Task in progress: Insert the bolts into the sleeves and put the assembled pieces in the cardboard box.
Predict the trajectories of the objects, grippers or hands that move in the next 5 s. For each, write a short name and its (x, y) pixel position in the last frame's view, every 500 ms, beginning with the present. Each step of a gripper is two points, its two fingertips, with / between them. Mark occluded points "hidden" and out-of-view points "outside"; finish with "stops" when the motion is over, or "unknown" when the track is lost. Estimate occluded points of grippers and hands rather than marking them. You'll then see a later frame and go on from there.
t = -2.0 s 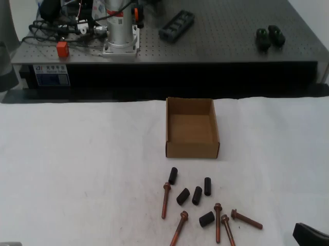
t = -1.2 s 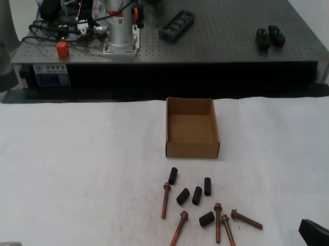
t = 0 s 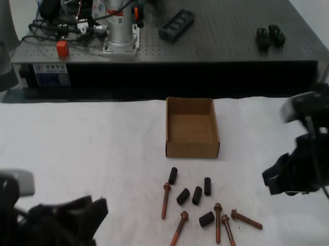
copper bolt: (246, 219) (246, 220) (245, 220) (247, 211) (261, 185) (277, 190) (271, 177) (257, 147) (235, 142) (214, 138) (201, 126)
black sleeve: (173, 176) (173, 176) (173, 176) (173, 176) (173, 176) (173, 176) (174, 169) (175, 153) (185, 159) (194, 166) (195, 149)
left gripper: (105, 205)/(89, 201) (116, 205)/(100, 201) (126, 206)/(111, 200) (139, 199)/(126, 192) (159, 172)/(149, 162) (175, 170)/(163, 164) (179, 176)/(169, 170) (181, 160)/(171, 154) (189, 168)/(181, 161) (197, 176)/(191, 168) (199, 160)/(193, 152)
right gripper: (265, 179)/(271, 171) (257, 195)/(263, 187) (248, 211)/(255, 203) (243, 214)/(250, 206) (257, 186)/(264, 178) (270, 186)/(278, 179) (265, 173)/(272, 167) (252, 142)/(258, 136) (231, 136)/(236, 129) (209, 130)/(215, 123) (214, 130)/(219, 123)

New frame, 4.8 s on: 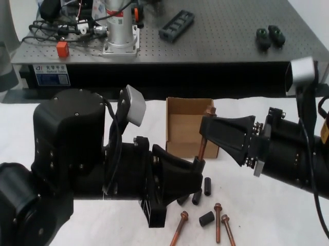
copper bolt: (205, 137) (195, 109) (188, 90) (188, 112) (189, 134) (189, 134) (189, 134) hidden hidden hidden (189, 134)
black sleeve: (197, 168) (192, 121) (188, 87) (188, 109) (189, 132) (189, 132) (189, 132) hidden hidden hidden (189, 132)
copper bolt: (229, 232) (229, 232) (229, 232) (229, 232) (229, 232) (229, 232) (235, 231) (241, 208) (247, 184) (238, 157) (217, 127)
black sleeve: (183, 196) (183, 196) (183, 196) (183, 196) (183, 196) (183, 196) (183, 196) (184, 196) (185, 195) (191, 182) (200, 160)
left gripper: (200, 179)/(195, 171) (196, 131)/(189, 123) (192, 94)/(184, 88) (192, 105)/(180, 98) (192, 116)/(176, 109) (170, 124)/(156, 118) (172, 169)/(162, 164) (180, 182)/(170, 178) (187, 196)/(177, 192) (196, 187)/(188, 183) (207, 164)/(200, 158)
right gripper: (201, 128)/(207, 121) (232, 134)/(237, 126) (257, 145)/(262, 136) (252, 180)/(260, 164) (248, 214)/(258, 192) (227, 239)/(240, 234) (231, 233)/(239, 229) (236, 207)/(244, 202) (242, 182)/(249, 176) (232, 152)/(239, 146) (212, 121)/(218, 115)

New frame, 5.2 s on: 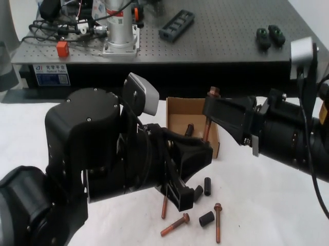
copper bolt: (189, 134) (189, 134) hidden (189, 134) hidden (196, 138) stops
black sleeve: (189, 132) (189, 132) hidden (189, 132) hidden (197, 136) stops
copper bolt: (209, 115) (204, 122) (184, 125) (188, 129) hidden (180, 139) stops
black sleeve: (204, 151) (200, 147) (185, 120) (189, 124) hidden (181, 137) stops
copper bolt: (218, 222) (218, 222) (218, 222) (218, 222) (218, 222) (218, 222) (216, 222) (212, 222) (209, 222) (208, 222) (212, 222)
thick black sleeve: (207, 219) (207, 219) (207, 219) (207, 219) (207, 219) (207, 219) (205, 218) (202, 216) (198, 214) stops
left gripper: (211, 155)/(205, 148) (207, 151)/(200, 144) (192, 123)/(183, 118) (193, 126)/(185, 124) (190, 136)/(181, 134) (186, 111)/(173, 106) (178, 105)/(165, 99) (168, 128)/(158, 124) (158, 152)/(151, 148) stops
right gripper: (204, 109)/(210, 102) (209, 117)/(215, 109) (236, 142)/(243, 130) (262, 214)/(279, 193) (263, 223)/(281, 200) (250, 227)/(266, 216) (235, 228)/(249, 225) (225, 231)/(237, 227) (215, 233)/(226, 229) (212, 230)/(226, 224) (212, 228)/(223, 224)

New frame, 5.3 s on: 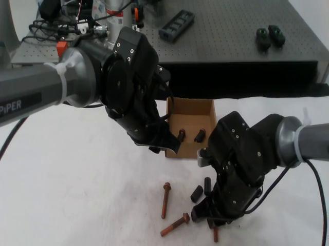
copper bolt: (215, 222) (222, 221) (250, 217) (276, 202) (261, 170) (245, 140) (228, 125) (217, 119) (213, 131) (205, 142) (199, 139)
black sleeve: (197, 194) (197, 194) (197, 194) (197, 189) (197, 177) (198, 166) (206, 160) (211, 155) (209, 148) (206, 139) (200, 137)
left gripper: (158, 152)/(151, 149) (161, 155)/(154, 151) (181, 175)/(173, 171) (203, 195)/(191, 189) (201, 183)/(191, 179) (202, 173)/(192, 170) (211, 168)/(204, 161) (216, 163)/(210, 155) (215, 155)/(209, 148) (212, 146)/(205, 139) (205, 141)/(198, 135)
right gripper: (211, 227)/(221, 223) (218, 222)/(226, 218) (245, 217)/(254, 214) (271, 199)/(279, 195) (256, 165)/(263, 160) (241, 135)/(247, 128) (224, 118)/(230, 112) (213, 111)/(219, 104) (210, 119)/(216, 110) (214, 133)/(220, 124) (231, 154)/(241, 151)

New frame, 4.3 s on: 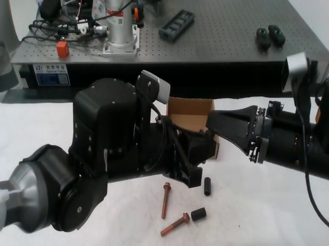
copper bolt: (208, 143) (202, 140) (196, 137) (191, 135) stops
black sleeve: (208, 140) (203, 138) (197, 135) (192, 133) stops
copper bolt: (166, 200) (166, 200) (166, 200) (166, 200) (166, 200) (166, 200) (166, 200) (166, 200) (168, 180) (186, 140) (197, 122)
black sleeve: (208, 186) (208, 186) (208, 186) (208, 186) (208, 186) (212, 184) (224, 180) (238, 176) (248, 167) (220, 177) (199, 174)
left gripper: (214, 148)/(208, 141) (207, 143)/(201, 137) (200, 138)/(193, 133) (188, 125)/(179, 121) (158, 118)/(147, 114) (151, 166)/(141, 161) (161, 193)/(150, 188) (168, 200)/(159, 196) (171, 182)/(164, 179) (190, 140)/(184, 135) (203, 120)/(197, 114)
right gripper: (207, 125)/(212, 114) (224, 146)/(233, 141) (241, 167)/(253, 167) (243, 183)/(258, 187) (208, 187)/(219, 185) (209, 191)/(216, 189) (221, 187)/(228, 185) (234, 183)/(241, 181) (243, 175)/(250, 170) (216, 186)/(221, 178) (195, 182)/(200, 174)

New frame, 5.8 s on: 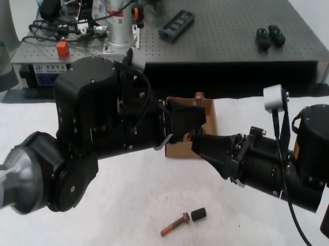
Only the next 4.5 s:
black sleeve: (200, 136) hidden hidden hidden hidden (207, 140) hidden hidden hidden hidden
copper bolt: (198, 119) (199, 124) (199, 128) (200, 131) (200, 133) (201, 134) hidden hidden hidden hidden
black sleeve: (198, 138) (199, 134) (199, 129) (200, 128) (201, 129) (202, 131) hidden hidden hidden hidden
copper bolt: (176, 224) (176, 224) (176, 224) (174, 220) (171, 213) (162, 206) (129, 202) (107, 197) (130, 191) (143, 187)
thick black sleeve: (198, 214) (198, 214) (198, 214) (198, 214) (198, 214) (198, 214) (198, 214) (199, 212) (199, 200) (199, 193)
left gripper: (205, 117)/(199, 112) (193, 162)/(187, 156) (182, 207)/(175, 200) (176, 221)/(168, 214) (172, 215)/(166, 209) (163, 209)/(158, 203) (134, 200)/(129, 193) (115, 192)/(109, 183) (137, 186)/(132, 178) (151, 183)/(145, 175)
right gripper: (193, 147)/(198, 139) (194, 139)/(200, 134) (196, 131)/(202, 128) (204, 140)/(213, 138) (217, 161)/(229, 158) (225, 181)/(238, 177) (209, 204)/(215, 195) (197, 220)/(198, 206) (197, 208)/(200, 194) (198, 201)/(202, 187)

